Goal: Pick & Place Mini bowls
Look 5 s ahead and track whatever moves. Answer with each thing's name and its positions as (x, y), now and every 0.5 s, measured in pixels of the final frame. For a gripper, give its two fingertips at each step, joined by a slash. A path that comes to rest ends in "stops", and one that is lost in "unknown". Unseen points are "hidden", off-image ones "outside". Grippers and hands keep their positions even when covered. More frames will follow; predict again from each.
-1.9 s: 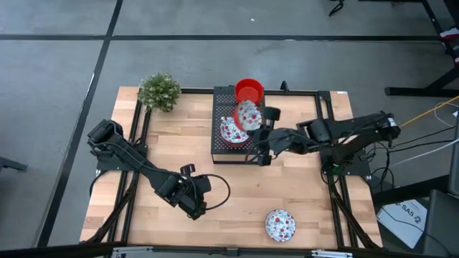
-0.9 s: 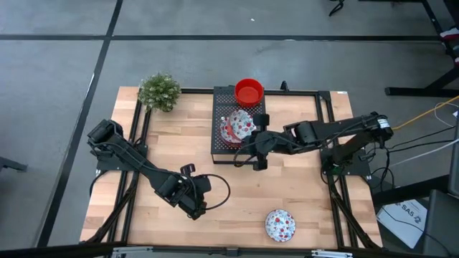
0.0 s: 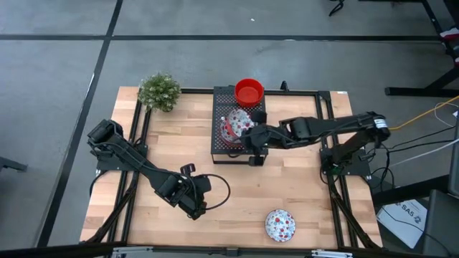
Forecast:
robot's left gripper: (204, 186)/(205, 190) (204, 186)/(205, 190) (204, 186)/(205, 190) (204, 186)/(205, 190) (204, 186)/(205, 190) (205, 186)/(207, 191) (207, 187)/(208, 192) (206, 188)/(207, 193) (206, 189)/(207, 194) (210, 192)/(211, 197) (215, 197)/(215, 201)
robot's right gripper: (241, 138)/(241, 137) (237, 138)/(238, 136) (237, 141)/(238, 132) (236, 150)/(237, 140) (246, 191)/(246, 180) (262, 234)/(262, 223) (278, 253)/(278, 242) (282, 245)/(282, 234) (282, 241)/(281, 232) (280, 234)/(280, 233) (279, 233)/(278, 232)

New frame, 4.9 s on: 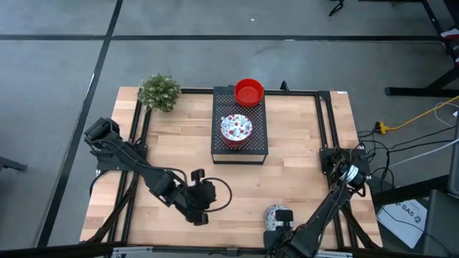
red mini bowl with floral interior: (278, 220) (273, 210) (265, 189) (256, 165) (246, 142) (237, 119) (238, 121) (238, 123) stops
robot's left gripper: (216, 196)/(216, 200) (213, 197)/(213, 197) (196, 181)/(196, 181) (187, 171)/(187, 171) (177, 163)/(177, 163) (174, 158)/(174, 158) (177, 162)/(177, 162) (179, 151)/(179, 151) (178, 160)/(178, 160) stops
robot's right gripper: (279, 233)/(279, 233) (275, 226)/(275, 226) (264, 207)/(264, 206) (247, 179)/(247, 178) (235, 144)/(235, 144) (234, 133)/(234, 132) (236, 131)/(236, 131) (237, 136)/(238, 135) (237, 135)/(238, 132) (234, 133)/(235, 131) (228, 134)/(229, 130)

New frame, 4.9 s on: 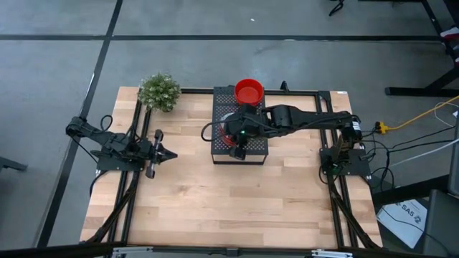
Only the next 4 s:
robot's right gripper: (228, 134)/(229, 130) (230, 136)/(231, 132) (234, 140)/(235, 136) (251, 161)/(251, 157) (273, 187)/(272, 183) (284, 187)/(283, 183) (291, 173)/(290, 169) (293, 168)/(292, 165) (294, 165)/(293, 162)

